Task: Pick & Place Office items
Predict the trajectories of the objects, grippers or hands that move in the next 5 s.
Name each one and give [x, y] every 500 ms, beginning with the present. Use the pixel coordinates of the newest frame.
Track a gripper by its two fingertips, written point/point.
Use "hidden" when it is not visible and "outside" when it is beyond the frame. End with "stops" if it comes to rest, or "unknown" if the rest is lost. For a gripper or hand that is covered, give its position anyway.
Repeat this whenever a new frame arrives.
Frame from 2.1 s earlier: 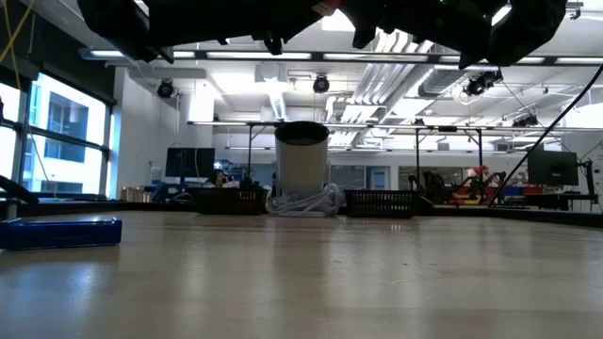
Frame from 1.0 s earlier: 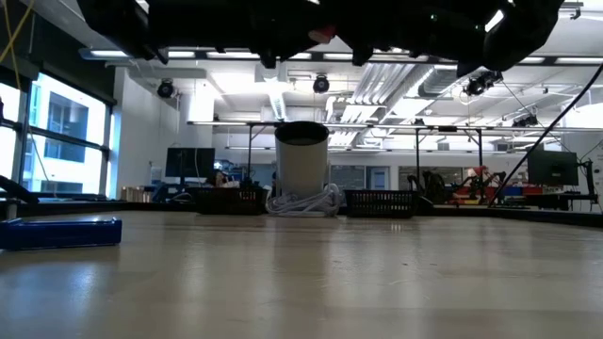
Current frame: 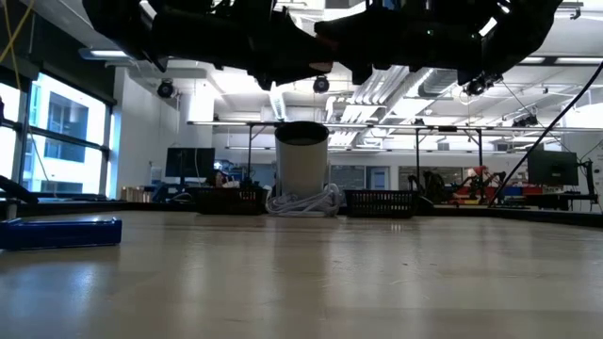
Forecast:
pink eraser: [322, 63] [323, 64] [323, 66] [323, 67] [320, 65] [317, 63] [293, 54] [237, 35] [204, 51] [179, 68] [168, 70]
robot's left gripper: [330, 68]/[336, 56] [335, 64]/[341, 52] [335, 66]/[340, 55] [336, 65]/[339, 58] [336, 64]/[339, 58] [334, 65]/[338, 60] [320, 53]/[324, 49] [257, 33]/[260, 28] [201, 40]/[203, 34] [191, 68]/[195, 64] [175, 71]/[178, 67]
robot's right gripper: [314, 31]/[311, 40] [315, 33]/[311, 43] [315, 35]/[311, 44] [315, 34]/[311, 44] [316, 31]/[312, 41] [315, 28]/[310, 48] [335, 5]/[333, 24] [360, 12]/[356, 28] [375, 30]/[371, 44] [411, 39]/[405, 55] [435, 66]/[428, 83]

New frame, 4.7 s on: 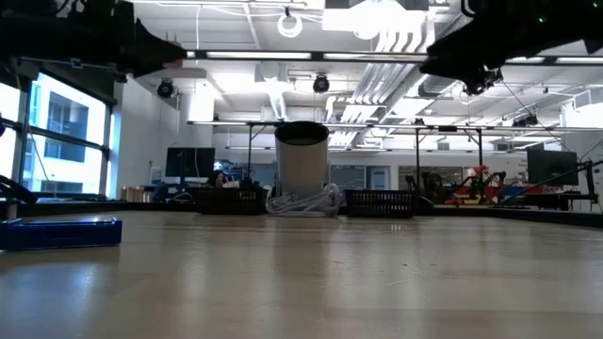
pink eraser: [172, 61] [165, 77] [169, 97] [185, 119] [209, 136] [233, 153] [249, 167] [249, 178] [248, 182] hidden hidden
robot's left gripper: [184, 58]/[188, 54] [169, 85]/[174, 82] [173, 105]/[179, 103] [187, 123]/[193, 120] [214, 142]/[221, 140] [236, 153]/[242, 150] [253, 169]/[260, 166] [249, 179]/[257, 177] [248, 179]/[259, 177] [250, 174]/[261, 171] [243, 108]/[253, 105]
robot's right gripper: [425, 52]/[419, 69] [436, 70]/[429, 87] [434, 65]/[427, 83] stops

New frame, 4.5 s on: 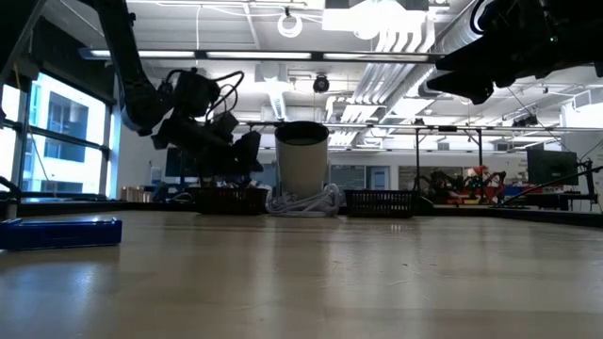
robot's left gripper: [250, 174]/[261, 171] [243, 108]/[253, 105] [198, 74]/[204, 66] [171, 33]/[162, 16] [135, 52]/[111, 26] [105, 82]/[71, 48] [136, 95]/[131, 60] [68, 135]/[76, 117] [9, 180]/[8, 169] [58, 173]/[59, 163] [48, 208]/[43, 206]
robot's right gripper: [434, 67]/[427, 85] [435, 65]/[428, 81] [442, 50]/[434, 67] [443, 48]/[434, 68] [444, 52]/[433, 75] [420, 50]/[411, 75] [415, 63]/[408, 85] [421, 80]/[412, 100] [428, 75]/[416, 98] [435, 71]/[420, 96] [433, 73]/[419, 96]

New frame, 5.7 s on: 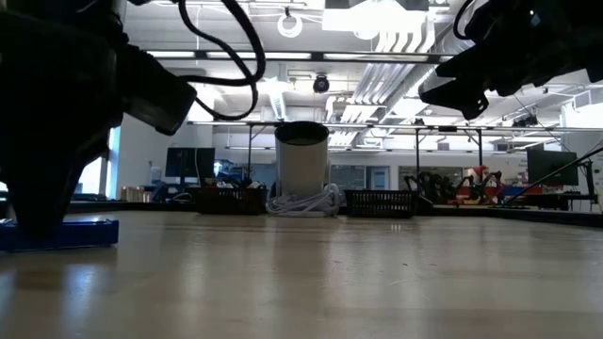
blue stapler: [55, 234] [59, 235] [62, 235] [63, 235] [80, 215] [140, 125] [148, 23] [148, 4] [148, 6] [150, 12] [158, 33]
robot's left gripper: [49, 230]/[40, 230] [66, 227]/[60, 226] [35, 262]/[21, 269] [32, 264]/[22, 269] [81, 225]/[72, 232] [139, 143]/[137, 145] [155, 17]/[159, 14] [134, 13]/[135, 5] outside [157, 11]/outside [172, 49]/[158, 35]
robot's right gripper: [434, 76]/[420, 100] [435, 80]/[422, 103] [436, 83]/[423, 106] [436, 83]/[423, 106] [436, 83]/[423, 106] [437, 82]/[423, 105] [430, 69]/[417, 93] [424, 75]/[414, 96] [424, 70]/[413, 93] [426, 48]/[411, 76] [403, 37]/[388, 67]

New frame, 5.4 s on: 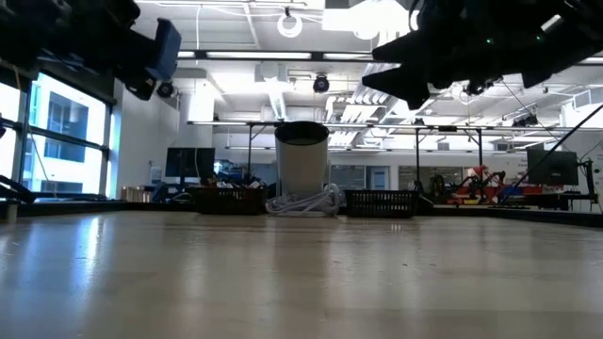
blue stapler: [164, 50] [165, 86] [204, 104] [257, 110] [289, 81] [313, 74] [311, 79] [309, 84] [309, 85] [313, 75] [317, 64]
robot's left gripper: [173, 61]/[160, 47] [157, 92]/[150, 81] [207, 111]/[205, 107] [254, 114]/[254, 115] [283, 86]/[285, 89] [305, 80]/[308, 83] [308, 87]/[310, 91] [309, 85]/[311, 89] [312, 79]/[313, 81] [308, 69]/[309, 71] outside
robot's right gripper: [371, 56]/[362, 81] [378, 62]/[374, 86] [349, 77]/[350, 100] [342, 62]/[341, 93] [339, 53]/[339, 86] [337, 53]/[337, 86] [315, 54]/[315, 87] [314, 58]/[314, 83] [315, 74]/[315, 80] [314, 71]/[314, 77] [323, 54]/[323, 60]

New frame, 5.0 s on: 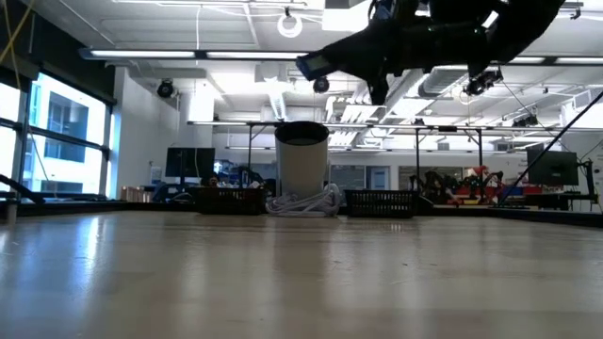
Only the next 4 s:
blue stapler: [317, 64] [352, 79] [381, 103] [399, 107] [405, 117] [397, 147] [387, 173] [387, 186] [385, 201]
robot's left gripper: outside [196, 15]/[196, 15] [165, 24]/[165, 23] outside [155, 4]/[155, 1] stops
robot's right gripper: [323, 54]/[323, 60] [366, 42]/[366, 46] [381, 92]/[382, 94] [401, 93]/[402, 96] [410, 105]/[411, 109] [403, 139]/[404, 143] [386, 168]/[388, 171] [393, 179]/[396, 182] [395, 181]/[397, 185]

